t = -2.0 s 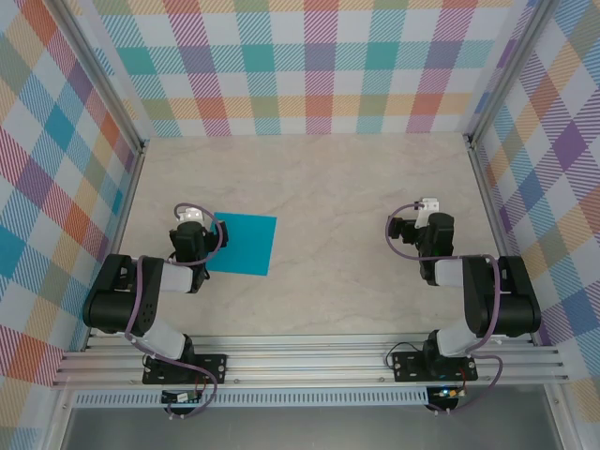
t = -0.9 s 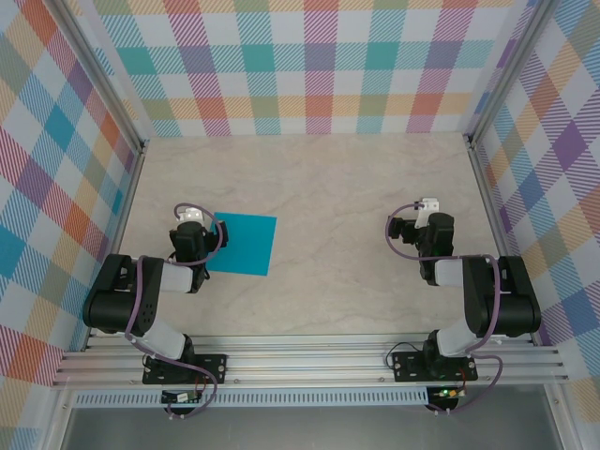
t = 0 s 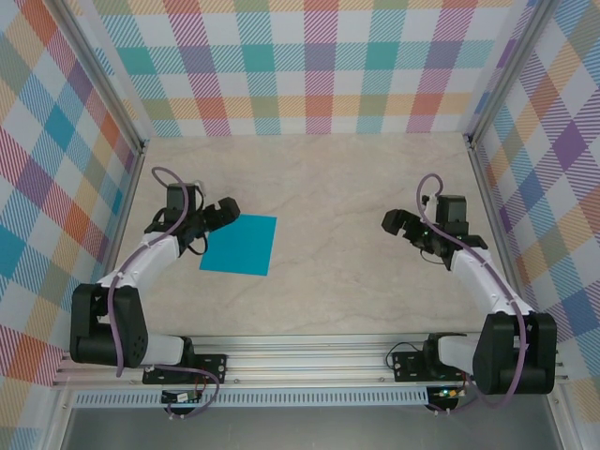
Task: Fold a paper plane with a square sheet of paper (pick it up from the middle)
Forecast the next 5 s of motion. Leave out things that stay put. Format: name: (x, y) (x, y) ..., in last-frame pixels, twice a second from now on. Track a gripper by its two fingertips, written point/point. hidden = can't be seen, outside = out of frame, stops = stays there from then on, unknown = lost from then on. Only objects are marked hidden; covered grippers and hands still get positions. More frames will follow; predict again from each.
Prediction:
teal square paper sheet: (239, 244) (239, 244) (273, 239) (294, 244) (294, 244) (298, 245) (314, 250) stops
robot's left gripper: (206, 220)/(233, 208) (233, 253)/(258, 240) (278, 250)/(303, 240) (279, 251)/(307, 240) (226, 251)/(253, 235) (226, 257)/(253, 242) (259, 255)/(286, 244) (260, 254)/(288, 243) (261, 253)/(289, 242) (257, 253)/(286, 242) (248, 256)/(276, 242)
robot's right gripper: (386, 220)/(411, 233) (370, 225)/(389, 241) (369, 230)/(388, 246) (352, 230)/(368, 244) (297, 214)/(313, 222) (300, 225)/(317, 232) (326, 240)/(342, 250) (312, 244)/(328, 252) (324, 262)/(341, 264) (321, 247)/(350, 248) (305, 245)/(336, 245)

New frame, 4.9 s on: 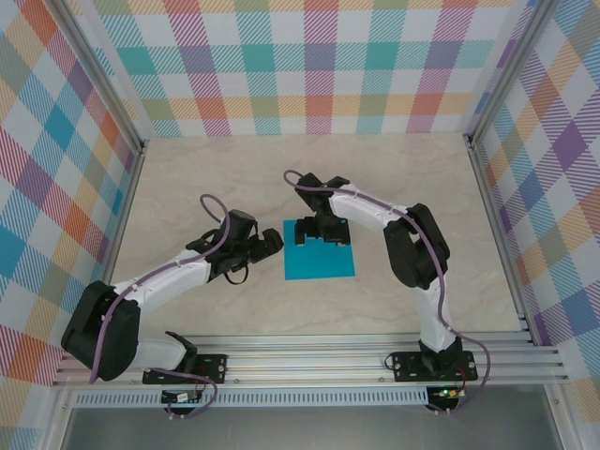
robot's right gripper: (305, 243)/(336, 243) (300, 241)/(331, 241) (302, 245)/(333, 244) (301, 246)/(332, 244) (302, 246)/(331, 244) (302, 246)/(332, 244) (300, 246)/(331, 243) (301, 247)/(331, 244) (302, 248)/(328, 245) (308, 249)/(322, 248) (303, 233)/(312, 235)

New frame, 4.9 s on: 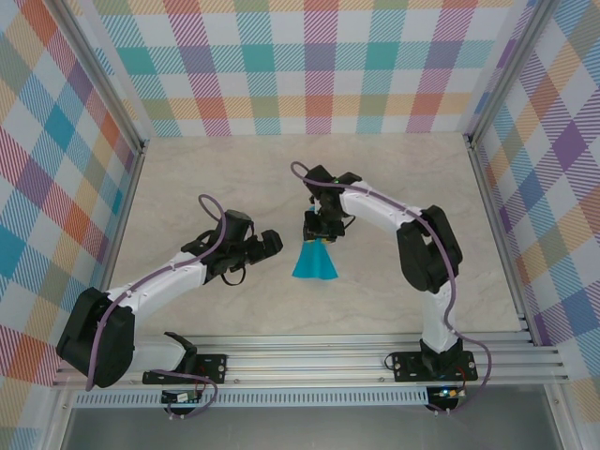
robot's left gripper: (248, 256)/(276, 243) (258, 250)/(281, 236) (278, 257)/(298, 244) (297, 248)/(310, 240) (312, 244)/(313, 243) (316, 241)/(316, 241) (316, 243)/(316, 243) (315, 245)/(316, 245) (293, 238)/(303, 234) (281, 235)/(293, 232) (280, 239)/(292, 235)
robot's right gripper: (310, 240)/(319, 241) (304, 227)/(312, 232) (314, 237)/(330, 247) (323, 240)/(340, 250) (327, 242)/(344, 253) (335, 242)/(349, 254) (336, 247)/(347, 257) (331, 245)/(344, 255) stops

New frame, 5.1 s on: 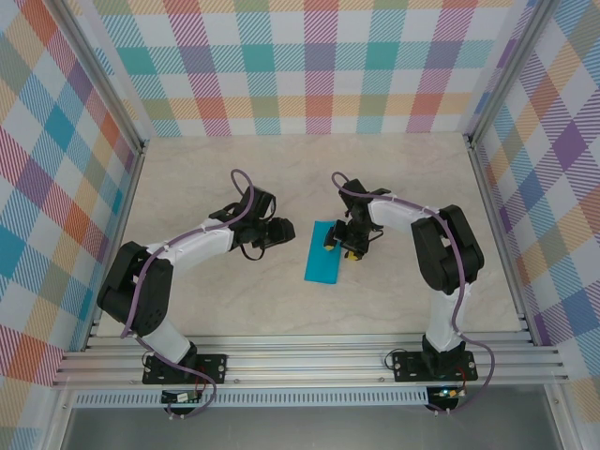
robot's left gripper: (280, 239)/(292, 235) (281, 239)/(292, 235) (282, 240)/(293, 236) (283, 241)/(294, 237) (285, 240)/(296, 236) (286, 242)/(297, 238) (290, 245)/(300, 241) (300, 245)/(304, 243) (315, 243)/(315, 243) stops

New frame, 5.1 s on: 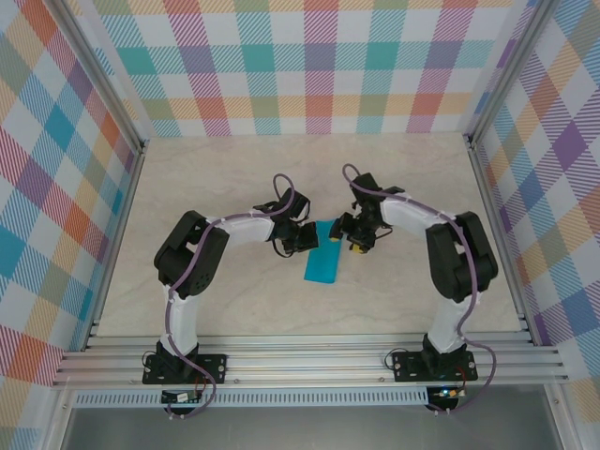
robot's right gripper: (334, 240)/(350, 248) (331, 242)/(331, 242) (333, 255)/(334, 256) (334, 257)/(335, 258) (331, 257)/(332, 257) (332, 261)/(334, 262) (331, 267)/(333, 267) (330, 264)/(331, 265) (331, 274)/(332, 275) (329, 274)/(330, 274) (329, 279)/(330, 280)

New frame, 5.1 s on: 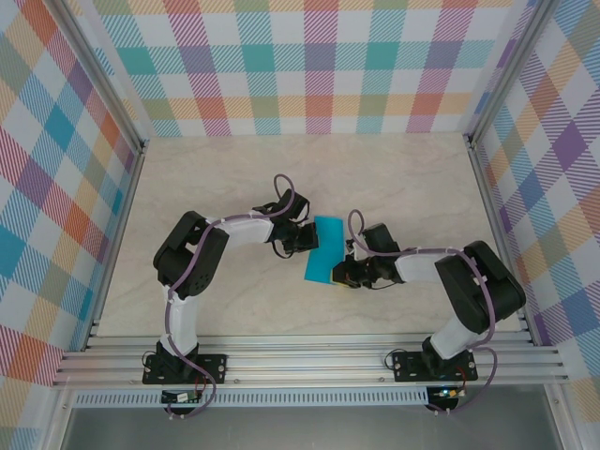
robot's right gripper: (330, 279)/(332, 280) (332, 283)/(333, 283) (336, 244)/(337, 244) (336, 252)/(337, 253) (336, 241)/(337, 242) (338, 242)/(339, 243) (338, 229)/(339, 230) (338, 232)/(340, 233) (340, 222)/(341, 223) (341, 225)/(342, 226) (343, 219)/(345, 221)

